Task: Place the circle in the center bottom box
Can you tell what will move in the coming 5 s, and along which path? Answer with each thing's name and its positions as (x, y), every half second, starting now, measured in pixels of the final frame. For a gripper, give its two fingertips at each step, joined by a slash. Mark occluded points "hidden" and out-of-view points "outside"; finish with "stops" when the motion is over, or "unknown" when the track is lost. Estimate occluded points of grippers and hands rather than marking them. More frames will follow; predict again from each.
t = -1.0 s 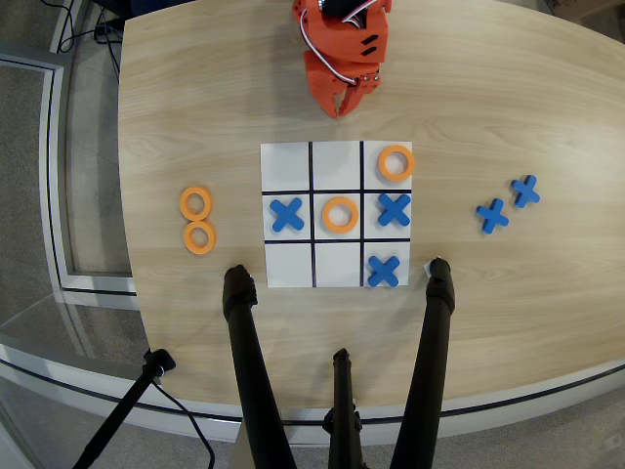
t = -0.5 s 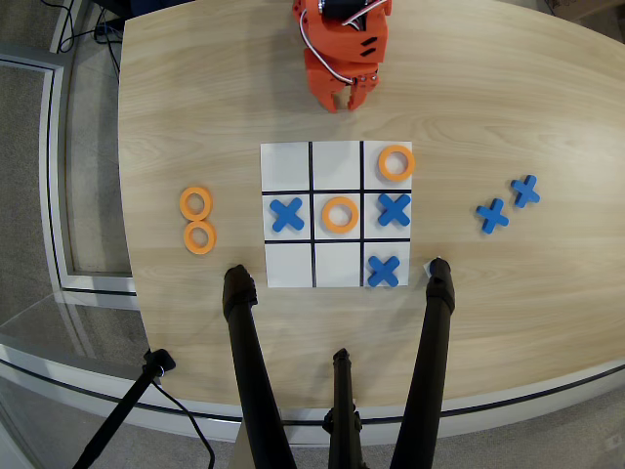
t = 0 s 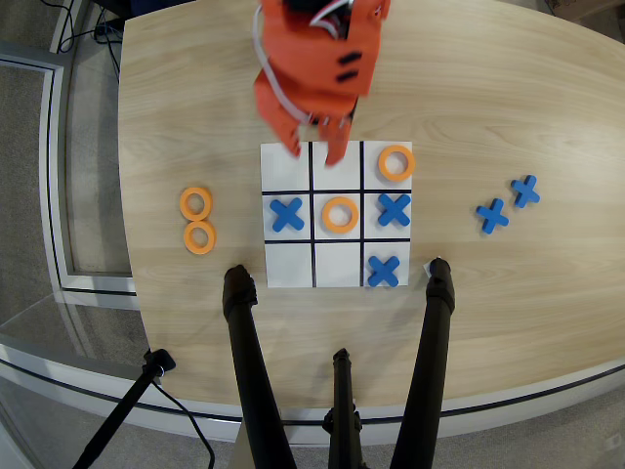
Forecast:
orange ring: (195, 203) hidden hidden hidden hidden (199, 179) (193, 154) (194, 156) (303, 157) (313, 158) (324, 159)
gripper: (299, 162)/(316, 168) (214, 240)/(229, 252) (207, 212)/(222, 221) (203, 207)/(216, 216) (203, 204)/(217, 213) (205, 184)/(218, 193) (205, 159)/(207, 161) (207, 164)/(209, 165) (317, 160)/(320, 161) (345, 169)/(349, 170) (345, 155)/(348, 156)

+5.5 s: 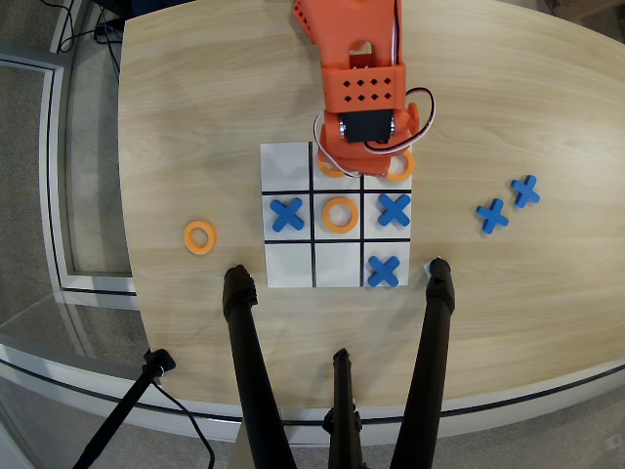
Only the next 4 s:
gripper: (347, 159)/(350, 160) (347, 161)/(350, 162) (347, 164)/(359, 167) (328, 183)/(346, 186) (328, 112)/(344, 113) (329, 112)/(343, 113) (332, 108)/(332, 108) stops

